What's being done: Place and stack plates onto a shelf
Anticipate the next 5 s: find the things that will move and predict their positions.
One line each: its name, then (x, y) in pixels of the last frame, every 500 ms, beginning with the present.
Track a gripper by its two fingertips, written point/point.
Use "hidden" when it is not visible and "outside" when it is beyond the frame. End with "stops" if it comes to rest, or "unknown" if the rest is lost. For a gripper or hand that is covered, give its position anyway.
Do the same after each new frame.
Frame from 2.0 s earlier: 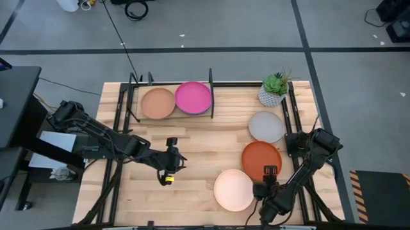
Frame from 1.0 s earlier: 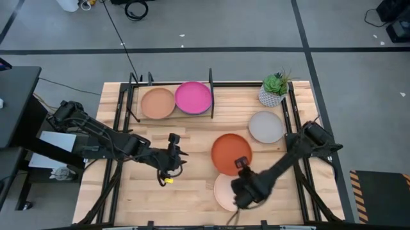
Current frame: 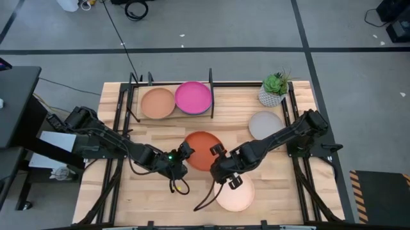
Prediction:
dark orange plate: (203, 151) (203, 151) (197, 140) (191, 117) (189, 100) (191, 96) stops
robot's left gripper: (195, 150)/(190, 154) (193, 153)/(192, 154) (191, 150)/(190, 151) (178, 123)/(177, 125) (182, 104)/(181, 106) (184, 99)/(182, 103) (177, 104)/(176, 111) stops
robot's right gripper: (217, 169)/(217, 169) (217, 171)/(216, 169) (223, 165)/(220, 154) (228, 163)/(227, 151) (230, 167)/(229, 156) stops

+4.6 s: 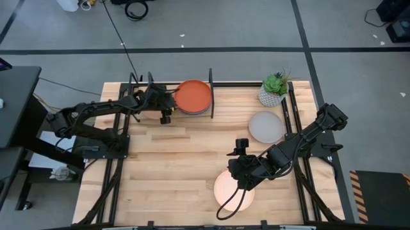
pale pink plate: (234, 190) (234, 190) (234, 190) (234, 190) (234, 190) (234, 190) (234, 190) (234, 190) (234, 190) (231, 183) (213, 170)
robot's left gripper: (176, 102)/(177, 109) (176, 104)/(177, 110) (176, 93)/(178, 100) (175, 96)/(177, 101) (178, 101)/(179, 107) (189, 141)/(187, 149) (199, 162)/(197, 169) (213, 184)/(209, 190) (218, 190)/(212, 194) (216, 187)/(212, 190) (207, 191)/(207, 191)
robot's right gripper: (228, 167)/(228, 155) (228, 167)/(227, 155) (226, 165)/(225, 154) (226, 166)/(225, 154) (227, 165)/(226, 154) (235, 173)/(235, 162) (249, 182)/(249, 172) (261, 186)/(261, 177) (259, 184)/(260, 176) (257, 184)/(257, 177) (255, 184)/(256, 176)

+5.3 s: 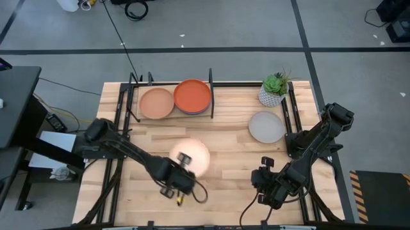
pale pink plate: (190, 158) (165, 123) (158, 101) stops
robot's left gripper: (183, 177)/(182, 177) (166, 142)/(166, 143) (163, 118)/(163, 119) (159, 115)/(159, 115) (163, 116)/(164, 119) (163, 117)/(165, 123) (162, 105)/(166, 110) (163, 103)/(166, 107) (183, 129)/(184, 135) (182, 134)/(182, 141) (178, 135)/(179, 141)
robot's right gripper: (253, 184)/(254, 177) (251, 186)/(251, 178) (250, 186)/(250, 178) (249, 187)/(250, 179) (248, 186)/(249, 178) (251, 171)/(252, 165) (243, 166)/(244, 161) (244, 165)/(245, 159) (253, 154)/(254, 146) (253, 143)/(255, 137) (253, 140)/(255, 135)

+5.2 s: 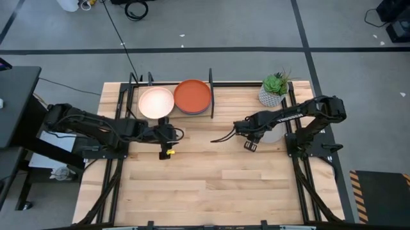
gray plate: (267, 127) (258, 122) (243, 132) (225, 149) (220, 155) (215, 160) (213, 150) (174, 112) (167, 108) (159, 104) (156, 103)
robot's left gripper: (178, 137)/(179, 143) (178, 141)/(178, 147) (184, 145)/(183, 151) (197, 145)/(195, 154) (209, 151)/(206, 160) (209, 158)/(208, 161) (205, 156)/(204, 159) (175, 122)/(175, 125) (162, 105)/(162, 107) (163, 106)/(165, 113) (171, 116)/(173, 123)
robot's right gripper: (253, 138)/(255, 135) (251, 138)/(252, 137) (245, 147)/(245, 147) (234, 165)/(234, 165) (231, 175)/(231, 175) (229, 176)/(229, 175) (236, 166)/(234, 159) (246, 155)/(245, 146) (244, 160)/(243, 150) stops

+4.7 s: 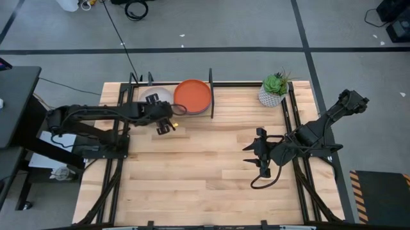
robot's left gripper: (165, 108)/(167, 116) (179, 123)/(180, 129) (169, 129)/(170, 135) (163, 127)/(163, 133) (159, 128)/(160, 133) (157, 132)/(158, 138) (157, 136)/(157, 142) stops
robot's right gripper: (244, 160)/(243, 151) (244, 156)/(245, 147) (251, 148)/(251, 139) (257, 129)/(257, 123) (258, 124)/(259, 120) (256, 125)/(257, 121) (257, 119)/(259, 115) stops

